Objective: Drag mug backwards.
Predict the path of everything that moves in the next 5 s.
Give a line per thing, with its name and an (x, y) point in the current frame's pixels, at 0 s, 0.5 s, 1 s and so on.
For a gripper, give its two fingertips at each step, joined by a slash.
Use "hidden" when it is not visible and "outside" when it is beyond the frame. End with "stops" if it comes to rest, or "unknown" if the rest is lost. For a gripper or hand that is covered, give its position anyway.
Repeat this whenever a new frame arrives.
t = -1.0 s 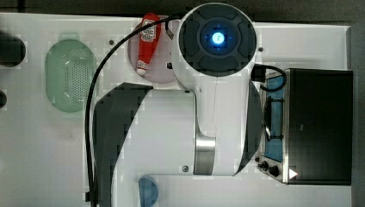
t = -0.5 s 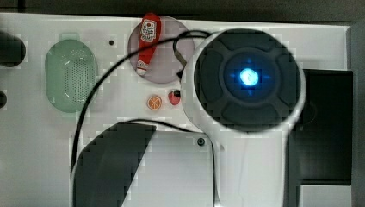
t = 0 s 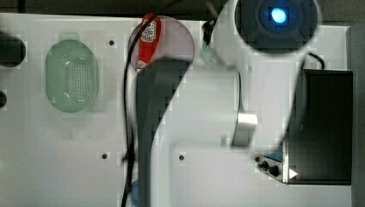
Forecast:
green mug: (217, 48) (217, 48) (217, 48) (217, 48) (216, 53) (214, 70) (211, 86) (210, 102) (209, 117) (208, 130) (208, 130)
gripper: (235, 74)/(214, 40) (228, 73)/(219, 50) (220, 84)/(219, 62) (219, 71)/(220, 58) (213, 75)/(214, 68) (212, 89)/(213, 82) (216, 108)/(217, 101) (216, 123)/(217, 116) (212, 139)/(213, 131) (210, 150)/(211, 143) (209, 153)/(210, 141)

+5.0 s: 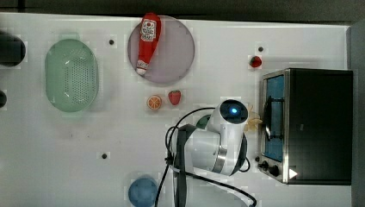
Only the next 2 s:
gripper: (209, 154)/(210, 141) (208, 155)/(207, 130) (207, 129)/(188, 94) (215, 135)/(191, 95) (220, 137)/(200, 102)

